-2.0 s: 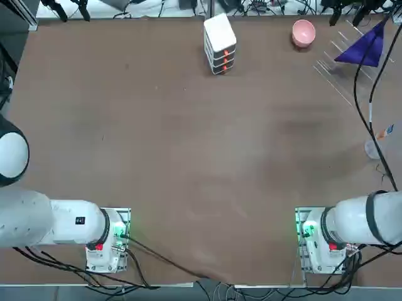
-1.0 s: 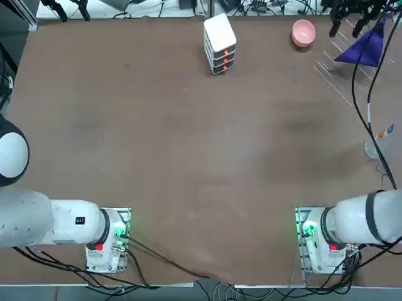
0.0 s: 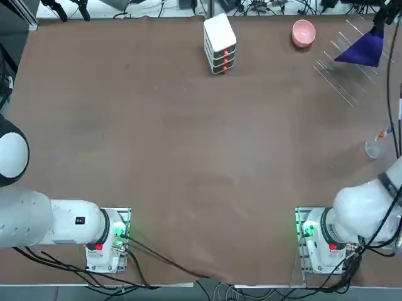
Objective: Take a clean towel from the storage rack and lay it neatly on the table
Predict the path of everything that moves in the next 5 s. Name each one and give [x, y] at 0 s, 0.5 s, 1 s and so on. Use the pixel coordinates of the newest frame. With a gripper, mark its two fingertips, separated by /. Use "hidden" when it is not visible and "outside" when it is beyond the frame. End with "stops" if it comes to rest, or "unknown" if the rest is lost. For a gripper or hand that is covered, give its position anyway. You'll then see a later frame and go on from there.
purple towel: [366, 50] [366, 50] [366, 50] [366, 50] [366, 50] [366, 50] [366, 50] [353, 57] [335, 66] [317, 76] [296, 90]
right gripper: [372, 33]/[379, 34] [380, 28]/[383, 31] [380, 27]/[383, 30] [377, 28]/[379, 30] [374, 29]/[376, 31] [374, 29]/[376, 31] [373, 28]/[375, 30] [360, 34]/[362, 36] [342, 42]/[344, 44] [323, 52]/[326, 54] [303, 66]/[306, 68]

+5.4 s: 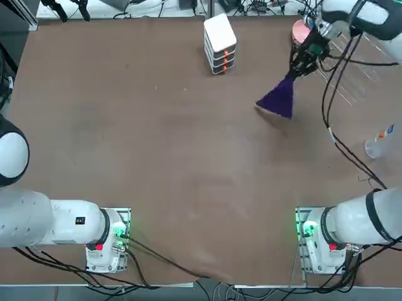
purple towel: [280, 100] [289, 104] [298, 108] [302, 110] stops
right gripper: [288, 77]/[290, 78] [298, 82]/[302, 84] [309, 88]/[314, 90] [317, 85]/[327, 92] [317, 81]/[330, 89] [312, 83]/[322, 88] [313, 85]/[323, 90] [314, 90]/[323, 94] [315, 93]/[320, 95] [316, 92]/[320, 94] [313, 94]/[316, 96]

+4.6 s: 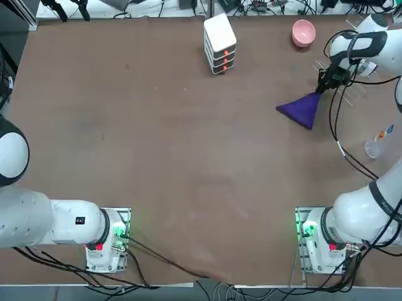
purple towel: [303, 110] [302, 110] [302, 111] [299, 114] [295, 119] [295, 124] stops
right gripper: [317, 92]/[320, 93] [312, 95]/[315, 97] [307, 99]/[310, 100] [298, 115]/[301, 117] [300, 129]/[303, 130] [295, 130]/[307, 130] [290, 114]/[305, 119] [285, 113]/[297, 117] [280, 113]/[290, 115] [277, 112]/[286, 112] [277, 110]/[285, 110]

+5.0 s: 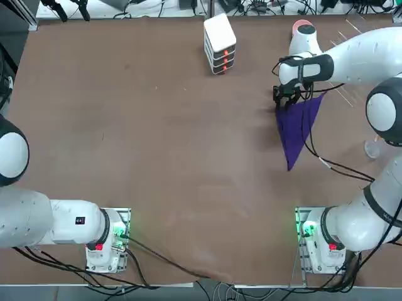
right gripper: [277, 110]/[285, 110] [277, 113]/[286, 113] [277, 114]/[286, 114] [277, 112]/[285, 112] [277, 113]/[285, 113] [276, 110]/[285, 110] [278, 111]/[283, 110] [280, 111]/[283, 110] [287, 112]/[289, 112] [300, 117]/[303, 116] [314, 121]/[316, 120]

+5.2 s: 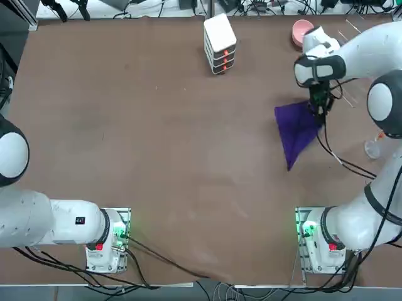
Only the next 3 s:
purple towel: [299, 127] [304, 130] [306, 132] [308, 133] stops
right gripper: [320, 123]/[323, 122] [331, 139]/[334, 138] [337, 145]/[340, 143] [342, 145]/[346, 143] [336, 137]/[352, 136] [335, 94]/[353, 95] [334, 51]/[354, 54]

